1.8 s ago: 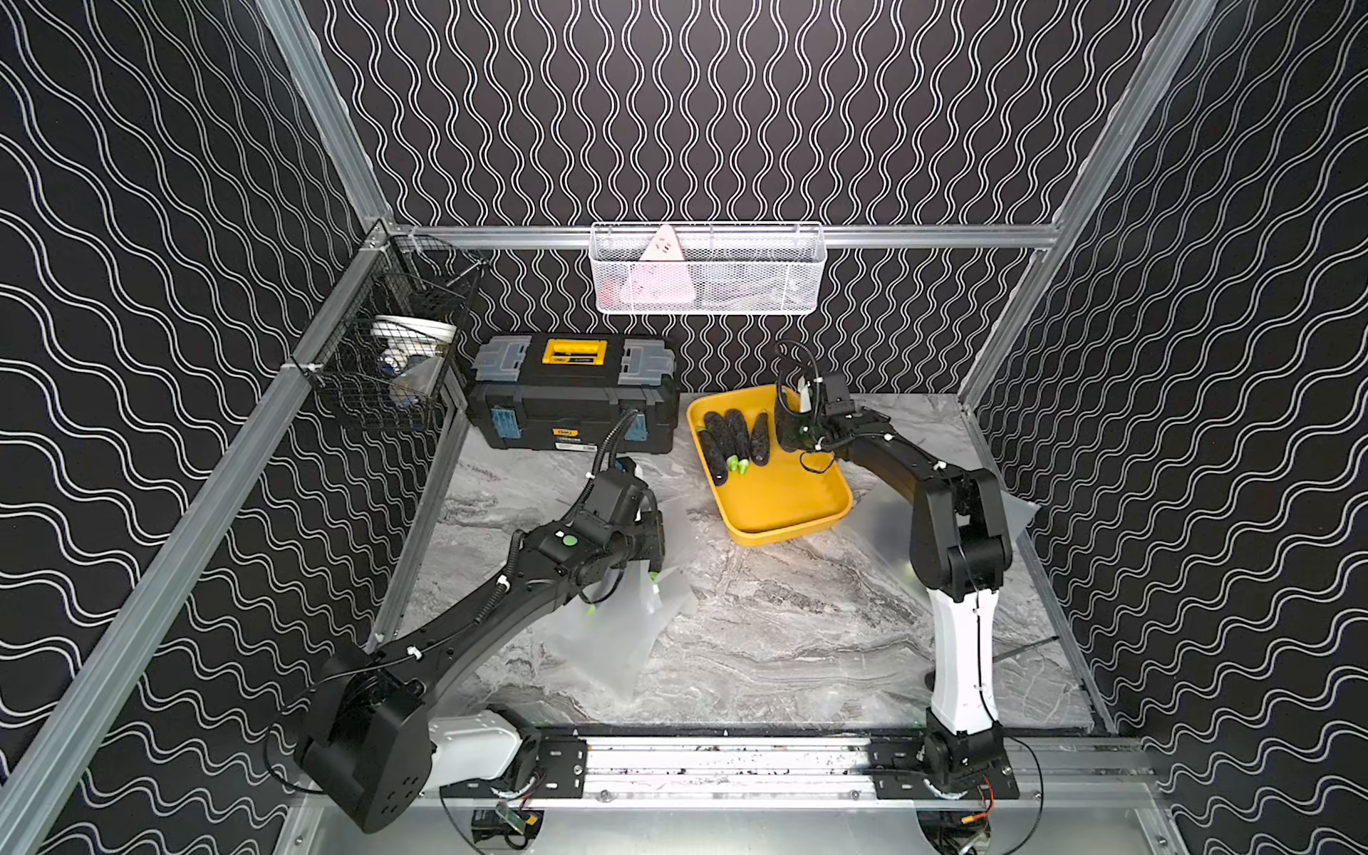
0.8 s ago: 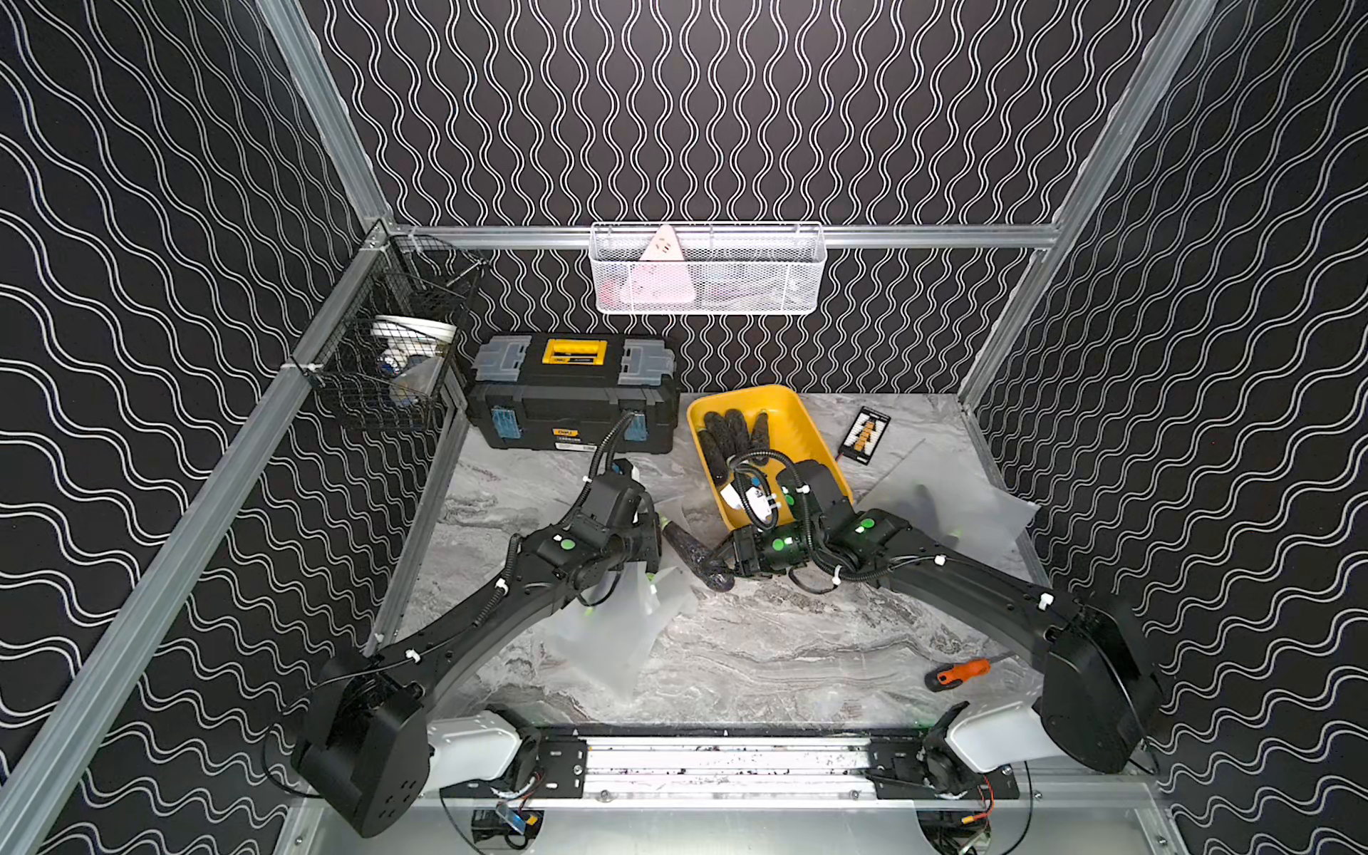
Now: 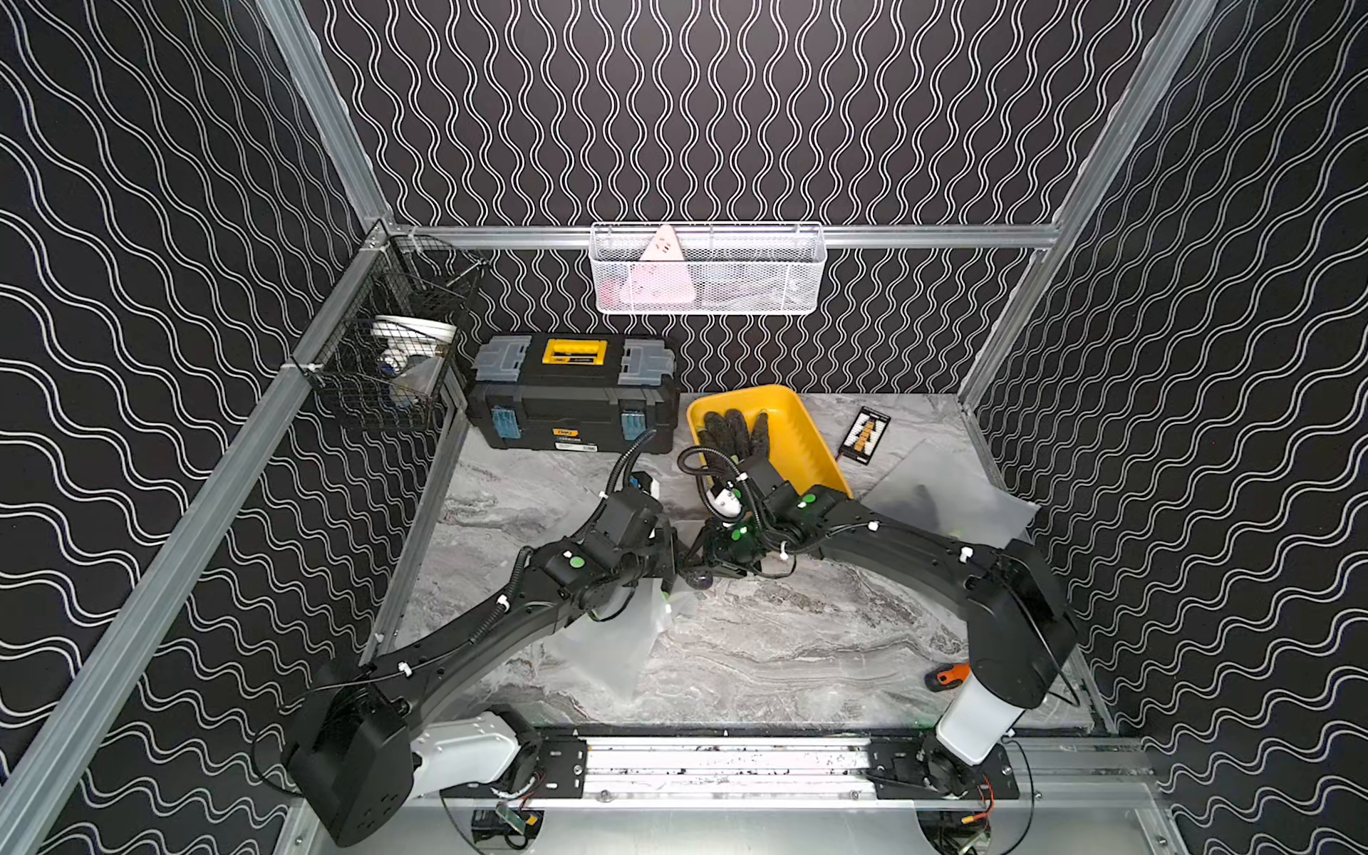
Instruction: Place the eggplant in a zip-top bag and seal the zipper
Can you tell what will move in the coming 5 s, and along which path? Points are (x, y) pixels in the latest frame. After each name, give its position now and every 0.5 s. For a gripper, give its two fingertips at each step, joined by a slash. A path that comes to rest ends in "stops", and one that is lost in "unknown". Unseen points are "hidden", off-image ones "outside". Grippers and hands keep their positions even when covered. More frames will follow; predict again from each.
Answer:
dark purple eggplant: (678, 560) (656, 561) (638, 566) (624, 579) (612, 590) stops
dark purple eggplant: (761, 438) (761, 438) (761, 438) (761, 438) (761, 438) (761, 438) (764, 430) (742, 463) (698, 537) (681, 553) (664, 554)
robot's left gripper: (671, 544)/(672, 544) (655, 536)/(656, 536) (655, 535)/(656, 535) (645, 530)/(646, 530) (647, 530)/(648, 530) (648, 533)/(649, 533) (648, 534)/(649, 534) (645, 531)/(646, 531) (646, 527)/(647, 527) (669, 537)/(670, 537) (671, 535)/(672, 535)
robot's right gripper: (683, 566)/(696, 570) (659, 551)/(681, 558) (654, 570)/(661, 572) (682, 503)/(699, 510) (769, 442)/(792, 451) (759, 441)/(779, 450) (757, 449)/(767, 454) (755, 453)/(766, 458) (707, 554)/(716, 558) (694, 574)/(706, 580) (659, 565)/(678, 574)

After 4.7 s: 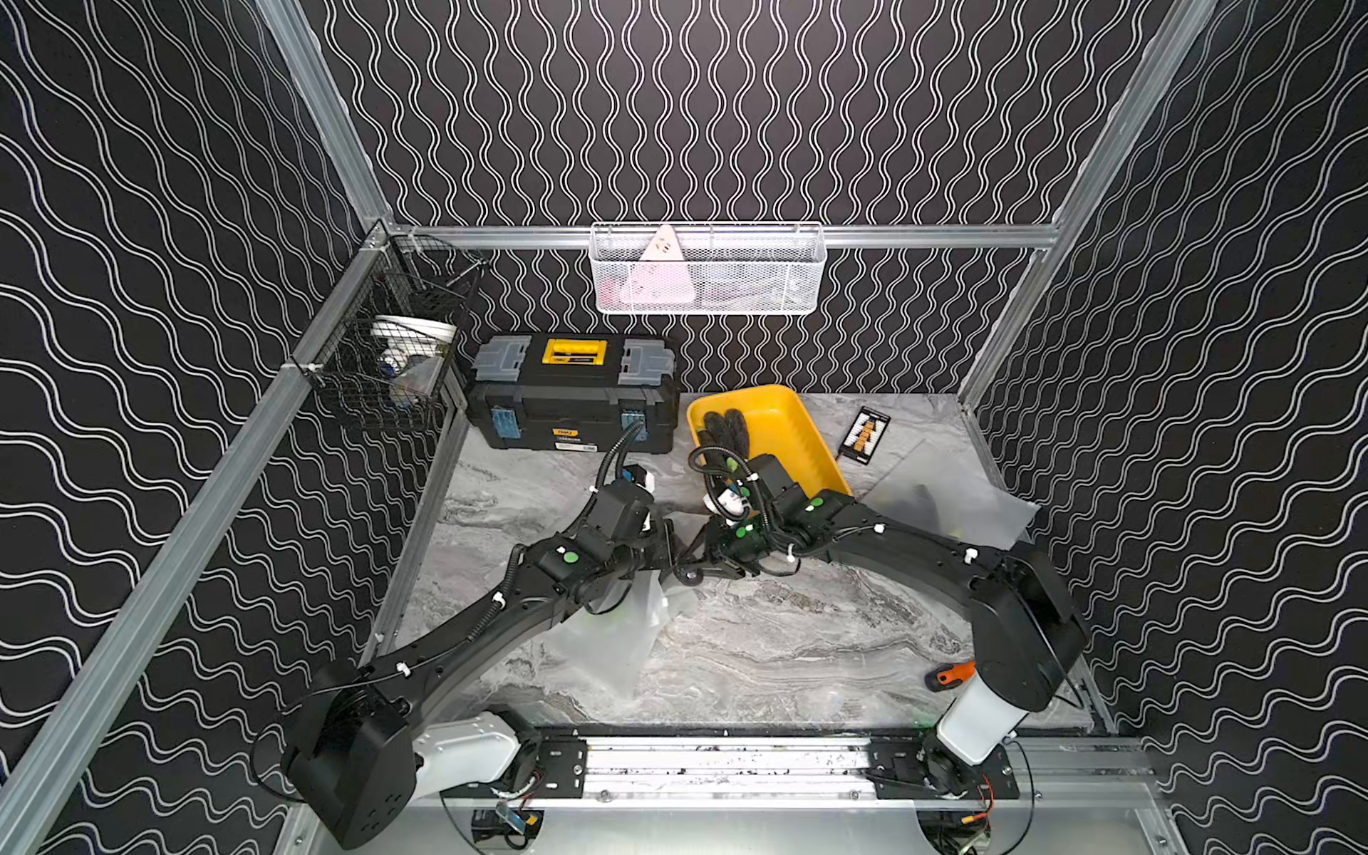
dark purple eggplant: (611, 592) (611, 592) (611, 587) (611, 579) (620, 557) (643, 548) (703, 551) (727, 565) stops
dark purple eggplant: (676, 554) (656, 554) (638, 564) (630, 565) (631, 547) (649, 540) (702, 540) (723, 556) stops
translucent zip-top bag: (611, 588) (611, 586) (611, 582) (611, 578) (624, 556) (658, 537) (726, 530) (748, 538) stops
robot's left gripper: (671, 537)/(672, 537) (663, 529)/(665, 529) (659, 525)/(661, 524) (666, 523)/(667, 523) (637, 494)/(669, 489) (602, 439)/(639, 429) (635, 424)/(668, 424) (693, 449)/(721, 463) (701, 462)/(724, 475) (715, 468)/(715, 469) (723, 478)/(724, 478)
robot's right gripper: (680, 565)/(692, 571) (657, 553)/(680, 564) (676, 569)/(694, 562) (669, 578)/(680, 566) (662, 550)/(663, 549) (676, 508)/(676, 508) (743, 497)/(743, 497) (737, 518)/(737, 518) (741, 510)/(741, 510) (741, 510)/(741, 510) (758, 470)/(772, 462)

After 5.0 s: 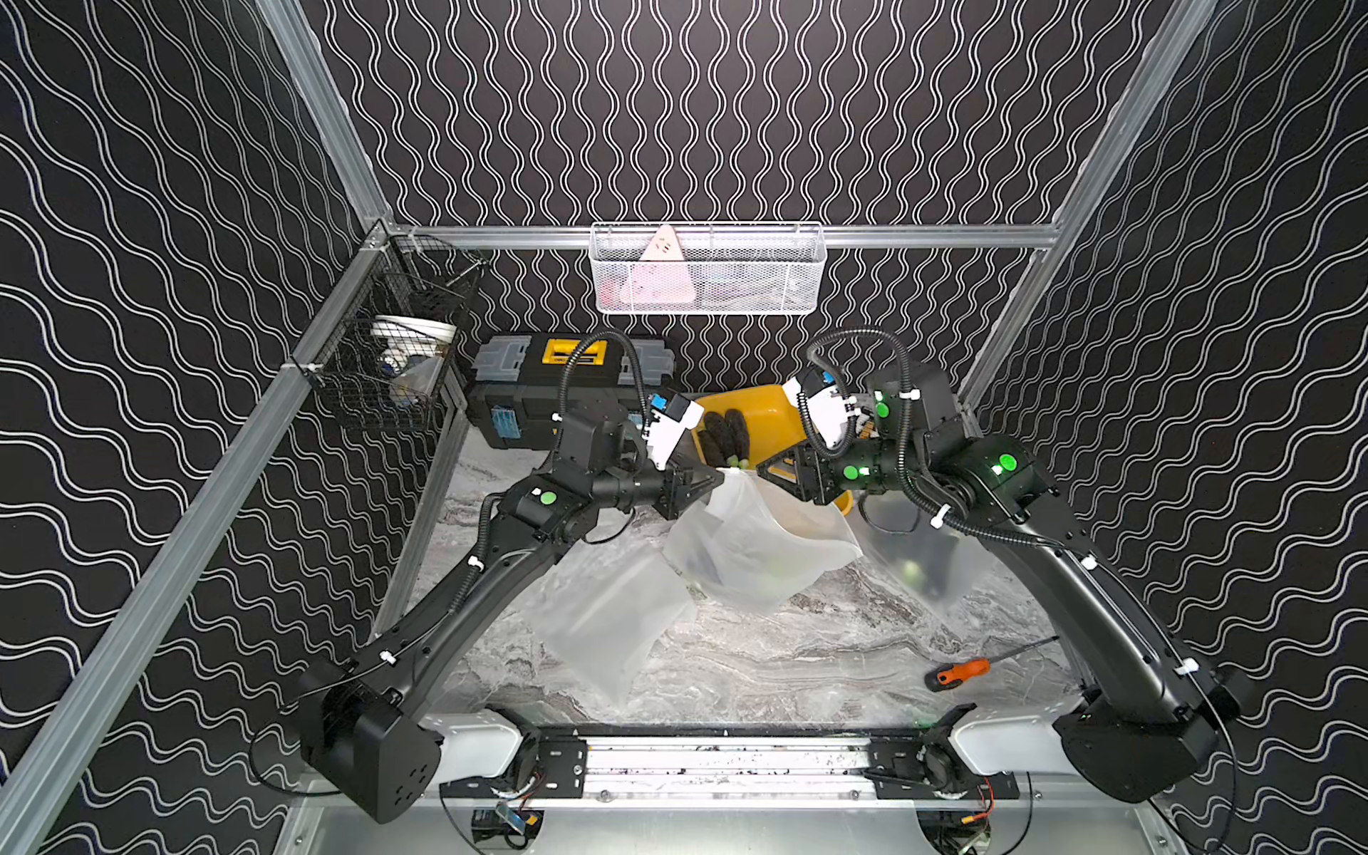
dark purple eggplant: (729, 569) (730, 570) (731, 571) (730, 571) (723, 569) (714, 567) (712, 569) (710, 569) (738, 552) (730, 588) (742, 624)
dark purple eggplant: (725, 562) (726, 565) (727, 566) (726, 570) (720, 573) (712, 574) (709, 575) (708, 575) (734, 558) (725, 596) (735, 633)
translucent zip-top bag: (755, 541) (759, 547) (761, 549) (758, 541) (745, 528) (733, 522) (733, 522) (730, 522) (751, 509) (747, 544) (758, 601)
robot's left gripper: (723, 478)/(724, 478) (730, 487)/(731, 488) (731, 488)/(731, 488) (720, 478)/(721, 478) (681, 451)/(682, 451) (674, 450)/(675, 451) (677, 453)/(678, 454) (683, 455)/(684, 455) (702, 444)/(703, 444) (699, 458)/(700, 459) (800, 547)/(801, 548)
robot's right gripper: (758, 470)/(772, 462) (735, 478)/(747, 467) (735, 490)/(738, 486) (739, 487)/(741, 485) (781, 494)/(784, 493) (815, 500)/(822, 498) (824, 526)/(849, 526) (791, 517)/(814, 519) (798, 490)/(798, 490) (793, 544)/(794, 544) (827, 579)/(845, 582)

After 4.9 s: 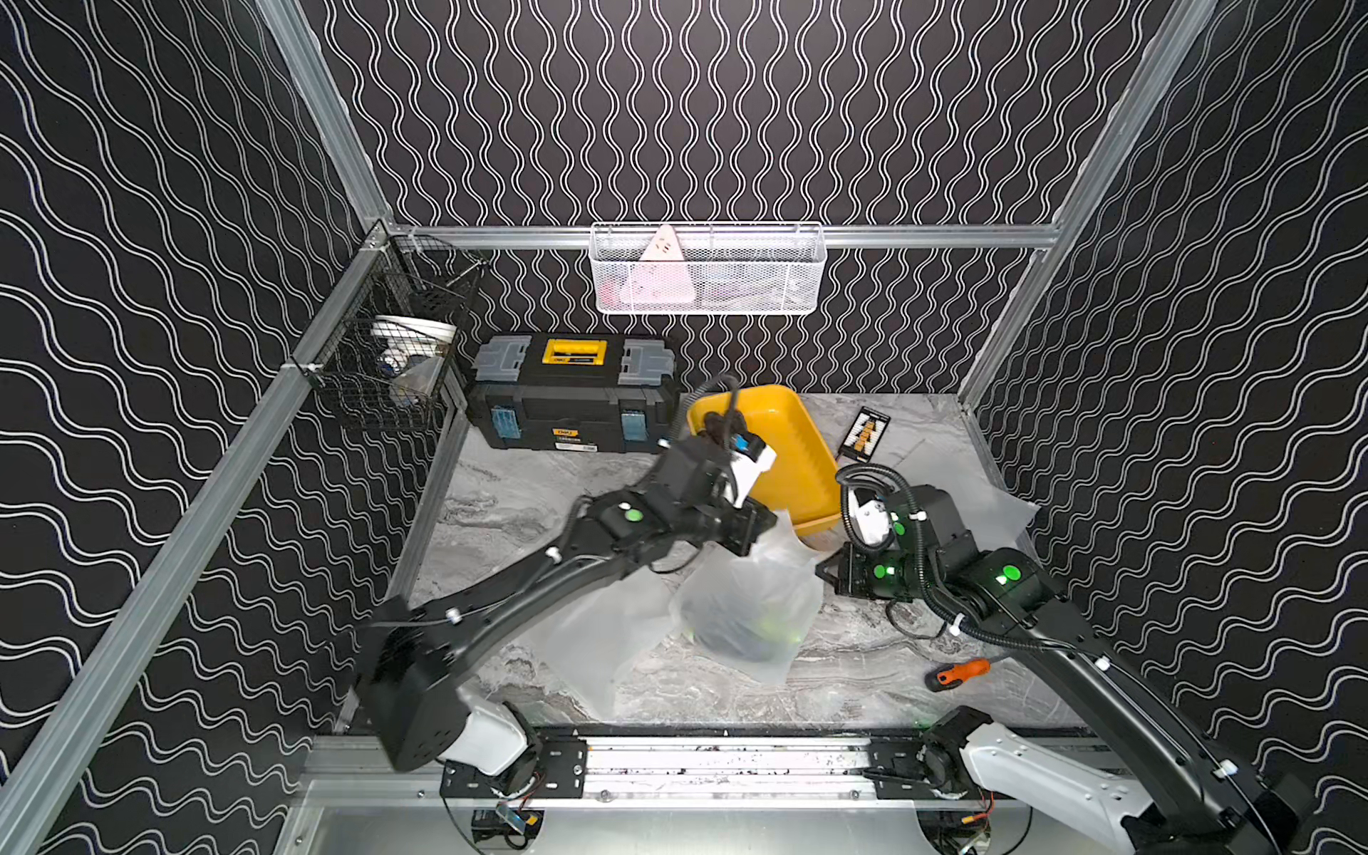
dark purple eggplant: (740, 624) (750, 621) (757, 622) (760, 623) (766, 627) (772, 632) (774, 634) (780, 635) (795, 637) stops
dark purple eggplant: (733, 633) (744, 633) (749, 635) (750, 636) (757, 639) (765, 643) (766, 645) (765, 646) (778, 646) stops
translucent zip-top bag: (755, 598) (770, 611) (780, 617) (782, 615) (787, 615) (793, 617) (797, 619) (802, 620) stops
robot's left gripper: (776, 522)/(777, 522) (768, 509)/(801, 525) (720, 601)/(742, 614) (722, 617)/(755, 634) (740, 610)/(775, 621) (710, 594)/(745, 604) (701, 646)/(735, 651) (719, 661)/(750, 659) (742, 653)/(768, 648) (759, 651)/(785, 648) (769, 660)/(796, 659)
robot's right gripper: (816, 570)/(817, 570) (843, 575)/(864, 579) (768, 603)/(785, 606) (798, 587)/(820, 594) (780, 609)/(799, 616) (771, 602)/(788, 606) (769, 610)/(785, 615) stops

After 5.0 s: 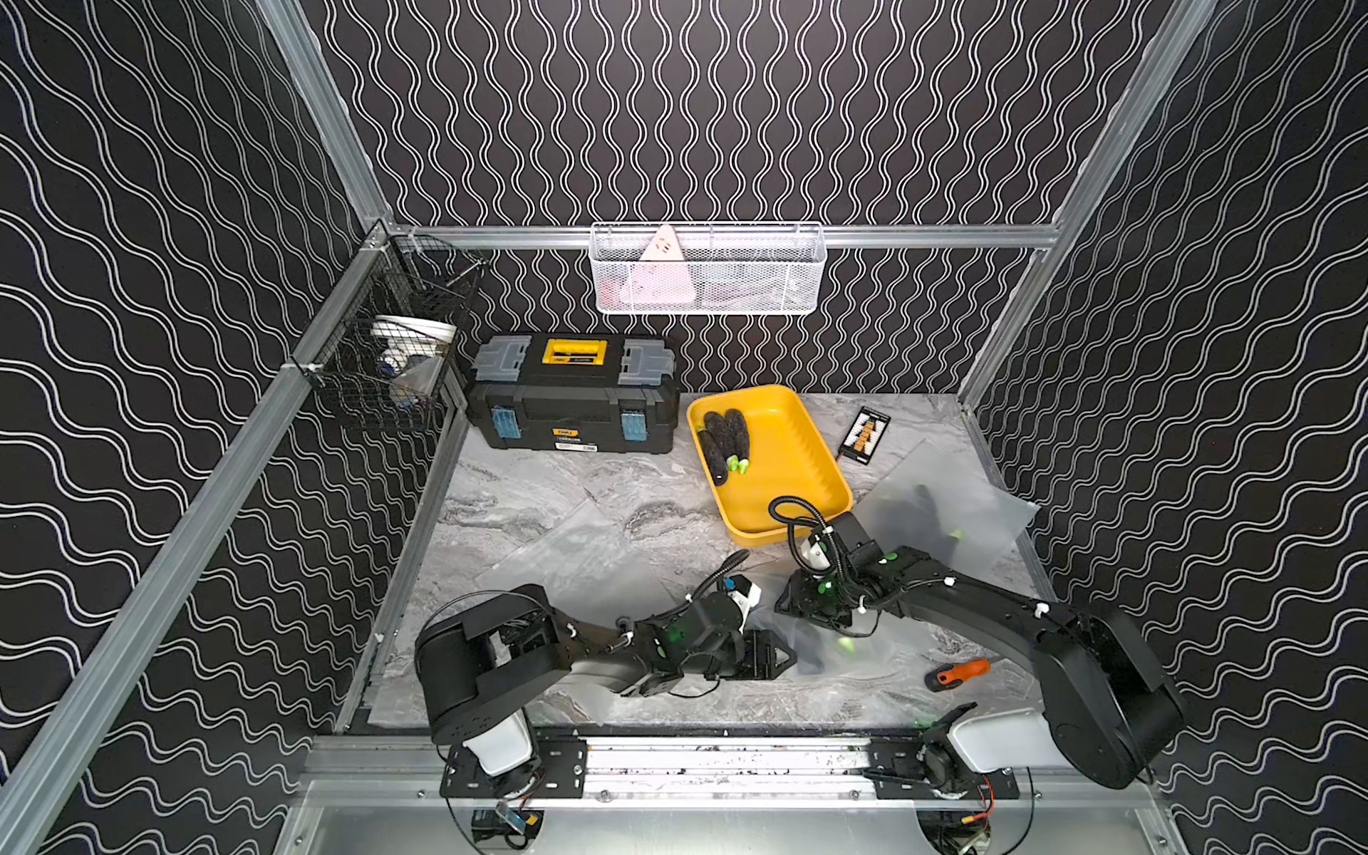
robot's left gripper: (769, 660)/(796, 659) (789, 658)/(812, 658) (786, 650)/(810, 651) (793, 660)/(818, 663) (807, 658)/(828, 662) (808, 663)/(823, 666) (806, 665)/(819, 668) (815, 664)/(818, 665) (809, 663)/(809, 663) (783, 676)/(784, 676) (741, 636)/(764, 637)

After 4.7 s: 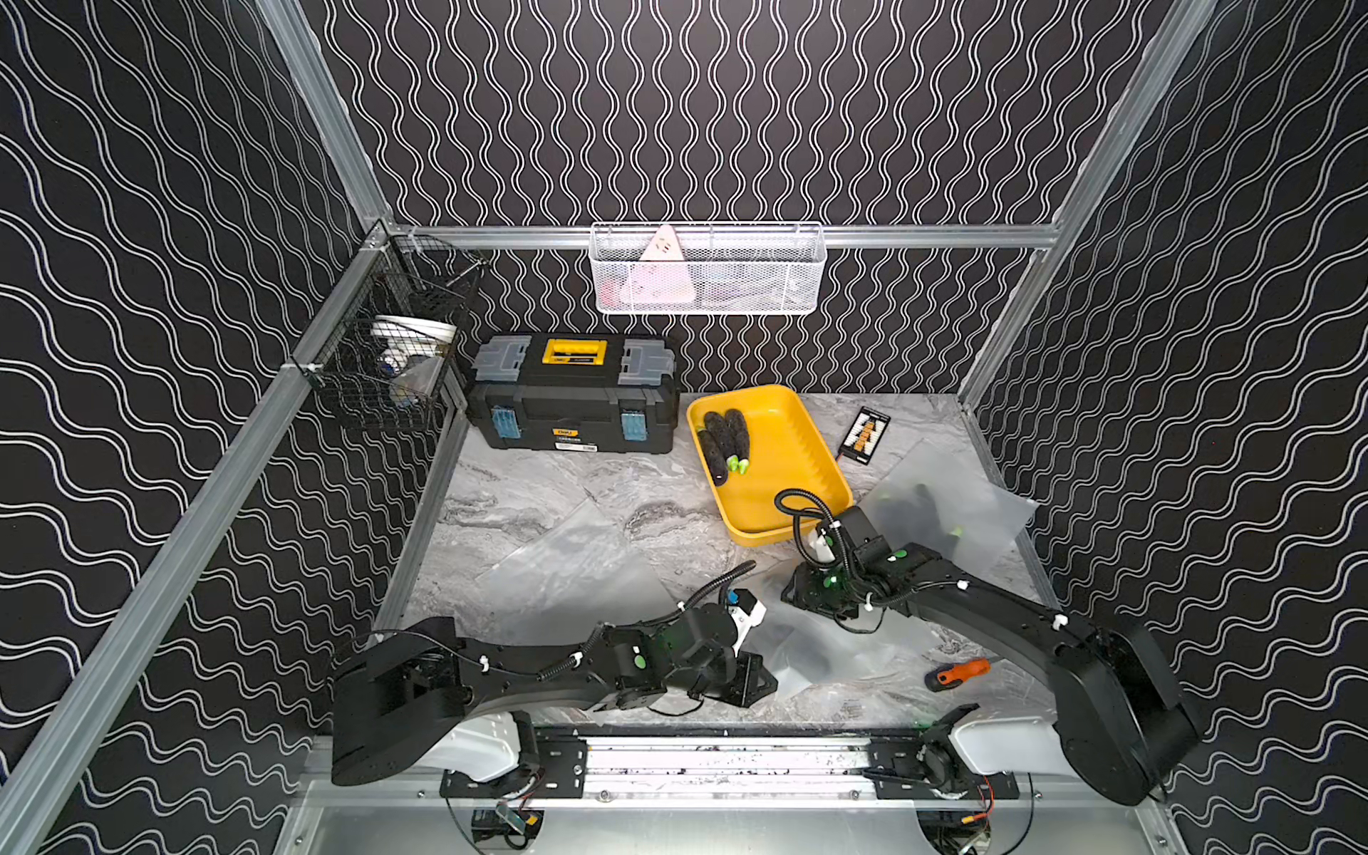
translucent zip-top bag: (581, 605) (582, 611) (584, 618) (584, 618) (584, 618) (589, 615) (615, 613) (652, 629) (654, 631) (650, 624) (639, 623)
robot's left gripper: (774, 687)/(777, 688) (731, 606)/(755, 605) (688, 571)/(718, 568) (592, 533)/(624, 519) (553, 527)/(583, 506) (551, 533)/(580, 512) (568, 526)/(597, 507) (580, 528)/(609, 510) (577, 528)/(606, 511) (577, 529)/(607, 512) (581, 506)/(611, 488)
robot's right gripper: (782, 598)/(803, 604) (771, 619)/(788, 622) (763, 606)/(783, 610) (689, 574)/(709, 573) (639, 594)/(660, 591) (647, 592)/(647, 592) (695, 578)/(695, 578) (718, 625)/(739, 621) (709, 567)/(729, 569) (696, 578)/(696, 578) (688, 530)/(688, 530)

